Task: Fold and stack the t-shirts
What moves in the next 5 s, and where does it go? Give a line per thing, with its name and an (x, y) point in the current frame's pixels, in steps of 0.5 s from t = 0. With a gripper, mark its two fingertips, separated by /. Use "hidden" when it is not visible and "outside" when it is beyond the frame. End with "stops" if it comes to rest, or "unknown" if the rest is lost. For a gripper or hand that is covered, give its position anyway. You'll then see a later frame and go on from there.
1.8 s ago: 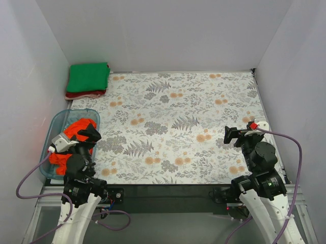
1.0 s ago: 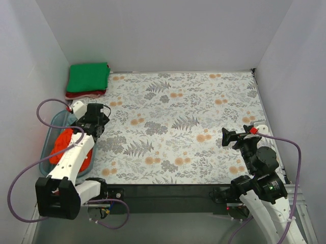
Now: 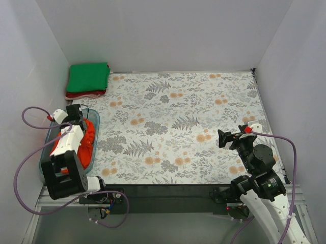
orange t-shirt: (75, 145) (118, 104) (161, 122) (163, 121) (163, 121) (163, 121) (169, 121) (177, 121) (178, 122) (176, 122) (175, 123)
robot's left gripper: (76, 136)/(77, 134) (105, 68)/(107, 66) (169, 104)/(185, 103) (127, 111)/(141, 104) (113, 126)/(128, 120) (112, 122)/(126, 117) (112, 123)/(127, 117) (116, 127)/(129, 120) (119, 130)/(132, 123) (112, 135)/(126, 129) (113, 136)/(126, 130)
robot's right gripper: (219, 129)/(237, 125) (218, 129)/(237, 125) (210, 132)/(227, 126) (191, 139)/(203, 135) (165, 142)/(177, 137) (160, 144)/(168, 139) (210, 127)/(210, 127) (223, 124)/(233, 126) (185, 126)/(193, 124) (154, 124)/(158, 121) (149, 127)/(152, 126)

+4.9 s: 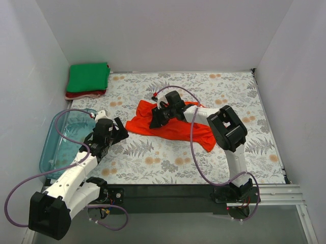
orange t-shirt: (175, 123) (175, 123) (175, 123) (171, 126) (171, 126) (171, 126) (171, 126) (171, 126) (174, 126) (177, 120) (182, 113)
robot's left gripper: (113, 137)/(126, 131) (113, 137)/(127, 131) (113, 137)/(127, 132) (111, 142)/(124, 134) (115, 151)/(125, 143) (119, 152)/(128, 148) (120, 151)/(128, 148) (123, 148)/(124, 147) (119, 141)/(120, 140) (114, 137)/(115, 137) (111, 133)/(112, 133)
robot's right gripper: (149, 127)/(152, 125) (149, 127)/(150, 126) (147, 132)/(147, 132) (147, 153)/(147, 153) (158, 149)/(163, 141) (193, 134)/(205, 130) (200, 132)/(212, 129) (211, 133)/(225, 134) (223, 137)/(235, 144) (229, 118)/(229, 118) (226, 100)/(226, 100)

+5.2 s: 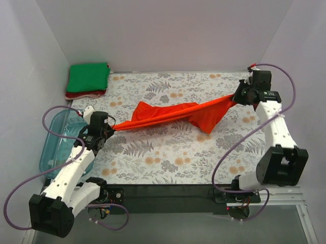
orange t-shirt: (183, 114) (185, 115) (176, 119) (176, 119) (176, 119) (176, 119) (176, 112) (175, 96) (176, 91) (177, 115) (174, 129)
robot's left gripper: (109, 130)/(110, 129) (109, 124)/(110, 123) (116, 123)/(117, 123) (116, 121)/(117, 121) (115, 121)/(116, 121) (115, 121)/(116, 121) (115, 121)/(116, 121) (111, 94)/(112, 93) (70, 61)/(72, 60) (63, 56)/(64, 56) (119, 96)/(120, 95)
robot's right gripper: (232, 99)/(232, 99) (235, 92)/(235, 92) (215, 92)/(223, 94) (210, 116)/(216, 119) (209, 124)/(213, 127) (208, 123)/(211, 126) (212, 124)/(212, 124) (240, 81)/(240, 81) (282, 50)/(282, 50) (311, 39)/(311, 39) (233, 74)/(233, 74)

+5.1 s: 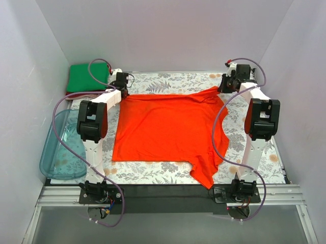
orange t-shirt: (173, 131) (171, 128) (170, 130) (170, 132) (170, 133) (170, 134) (170, 134) (172, 135) (180, 137) stops
robot's left gripper: (119, 95)/(120, 95) (118, 95)/(119, 94) (117, 94)/(118, 93) (116, 101)/(117, 100) (115, 110)/(116, 109) (114, 118)/(117, 116) (111, 122)/(115, 119) (112, 134)/(116, 131) (117, 128)/(121, 125) (122, 128)/(126, 126) (120, 127)/(121, 126)
robot's right gripper: (218, 90)/(218, 90) (219, 83)/(219, 83) (216, 93)/(216, 93) (215, 107)/(215, 107) (216, 111)/(216, 111) (213, 121)/(220, 124) (215, 132)/(218, 133) (227, 138)/(230, 140) (224, 132)/(227, 134) (195, 138)/(198, 138) (193, 142)/(196, 142)

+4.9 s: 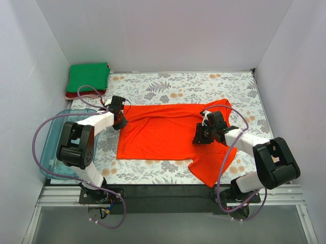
robot's left gripper: (122, 127)/(123, 127) (118, 127)/(121, 126) (120, 127)/(125, 124) (122, 131)/(125, 130) (120, 132)/(121, 131) (116, 132)/(118, 131) (115, 117)/(126, 110) (124, 113)/(131, 109) (124, 113)/(131, 109) (122, 113)/(127, 110) (119, 114)/(128, 108)
robot's right gripper: (193, 142)/(196, 142) (193, 142)/(196, 142) (193, 142)/(196, 142) (192, 142)/(195, 142) (193, 142)/(196, 142) (194, 143)/(198, 143) (216, 111)/(224, 114) (223, 98)/(230, 104) (221, 99)/(225, 103) (230, 103)/(230, 103) (231, 105)/(232, 107)

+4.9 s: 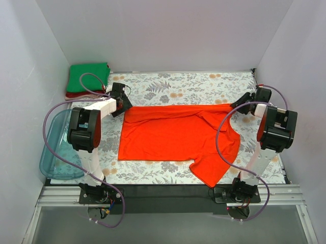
robot's left gripper: (118, 114)/(128, 108) (118, 111)/(130, 104) (124, 119)/(127, 117) (113, 119)/(123, 114) (112, 122)/(124, 116) (112, 122)/(125, 116) (113, 122)/(125, 116) (113, 122)/(125, 116) stops
robot's right gripper: (232, 105)/(233, 107) (224, 98)/(229, 100) (216, 120)/(220, 122) (213, 118)/(219, 119) (203, 125)/(206, 124) (207, 121)/(210, 120) (213, 116)/(213, 116) (213, 106)/(213, 106) (211, 106)/(212, 105) (204, 109)/(205, 109) (206, 115)/(208, 114)

